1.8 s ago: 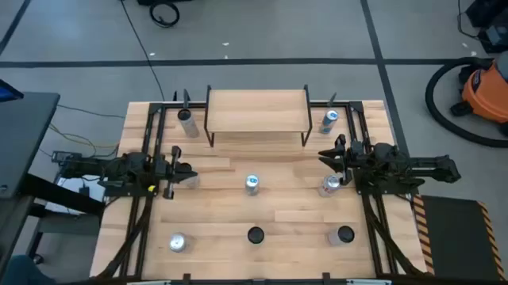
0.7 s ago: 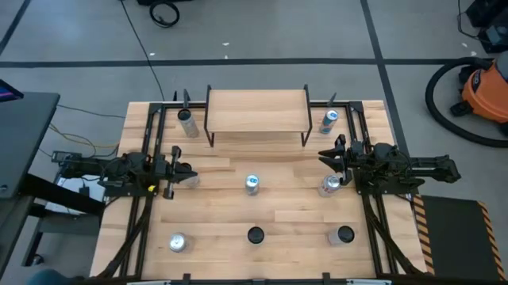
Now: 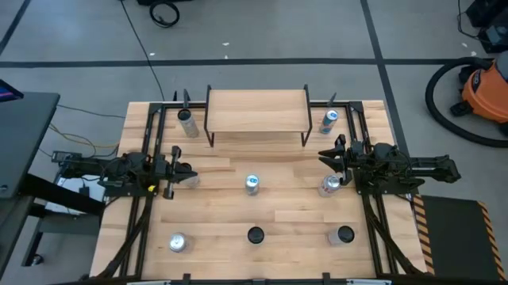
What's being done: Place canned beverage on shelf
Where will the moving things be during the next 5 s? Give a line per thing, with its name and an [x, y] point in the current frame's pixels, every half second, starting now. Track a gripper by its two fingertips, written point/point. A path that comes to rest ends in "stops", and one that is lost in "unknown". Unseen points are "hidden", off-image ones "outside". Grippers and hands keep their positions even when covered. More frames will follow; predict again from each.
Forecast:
robot's left gripper: [198, 175]/[198, 175] [198, 175]/[198, 175] [198, 175]/[198, 175] [198, 175]/[198, 175] [198, 176]/[198, 176] [197, 169]/[197, 169] [192, 164]/[192, 164] [200, 158]/[200, 158] [213, 158]/[213, 160] [220, 152]/[221, 169] [221, 152]/[222, 169]

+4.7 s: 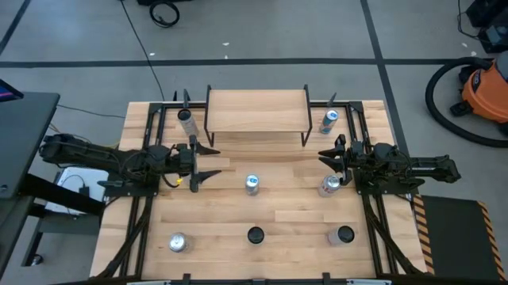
robot's left gripper: [221, 153]/[222, 170] [221, 151]/[222, 168] [211, 128]/[216, 144] [185, 111]/[193, 126] [177, 103]/[187, 115] [179, 105]/[190, 114] [178, 108]/[190, 116] [181, 113]/[193, 120] [182, 112]/[193, 120] [178, 109]/[190, 117] [177, 111]/[189, 118]

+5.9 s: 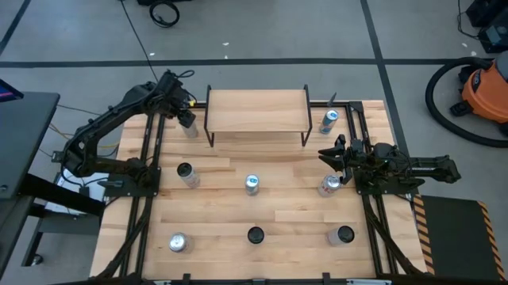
clear can with black lid: [187, 123] [188, 124] [189, 124] [189, 125] [187, 123] [186, 120] [187, 112] [188, 104] [193, 99] [199, 95] [206, 93]
robot's left gripper: [178, 111]/[190, 118] [181, 114]/[192, 121] [181, 116]/[191, 123] [181, 116]/[191, 122] [179, 113]/[189, 119] [177, 109]/[187, 115] [176, 100]/[186, 106] [175, 91]/[186, 97] [175, 89]/[186, 94] [190, 86]/[201, 93] [197, 78]/[207, 85]

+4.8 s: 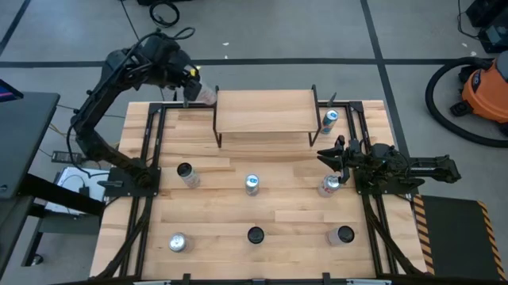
clear can with black lid: [202, 93] [212, 93] [222, 93] [224, 93] [226, 92] stops
robot's left gripper: [189, 77]/[200, 85] [209, 80]/[219, 88] [213, 81]/[222, 89] [214, 80]/[223, 88] [217, 81]/[226, 89] [217, 81]/[227, 89] [216, 80]/[228, 90] [215, 75]/[227, 85] [210, 76]/[220, 89] [209, 79]/[219, 92] [205, 78]/[215, 91]
robot's right gripper: [317, 157]/[317, 152] [317, 157]/[317, 152] [317, 157]/[316, 153] [316, 157]/[316, 153] [317, 157]/[316, 153] [317, 157]/[316, 153] [316, 157]/[316, 153] [317, 157]/[316, 153] [323, 151]/[322, 146] [331, 146]/[330, 141] [332, 145]/[330, 140]

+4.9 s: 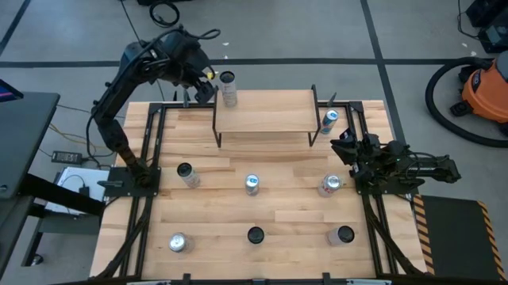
robot's left gripper: [205, 77]/[215, 91] [205, 78]/[215, 91] [202, 81]/[211, 95] [197, 83]/[206, 98] [194, 84]/[205, 100] [191, 88]/[202, 105] [182, 91]/[192, 108] [166, 91]/[173, 110] [163, 101]/[170, 118] [175, 114]/[181, 130] [189, 123]/[195, 138]

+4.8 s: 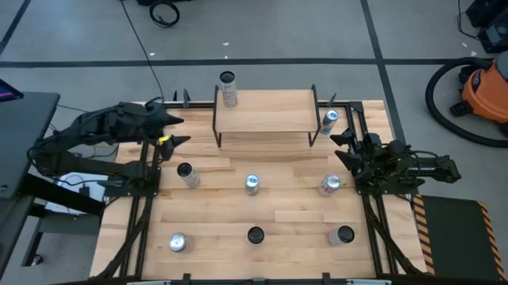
robot's left gripper: [185, 121]/[191, 137] [194, 125]/[201, 140] [203, 133]/[209, 148] [210, 133]/[213, 150] stops
robot's right gripper: [335, 151]/[330, 136] [336, 155]/[333, 137] [329, 143]/[331, 128] [331, 118]/[342, 107] [329, 105]/[344, 95] [331, 103]/[347, 96] [325, 105]/[341, 99] [323, 110]/[338, 100] [326, 115]/[344, 107] stops

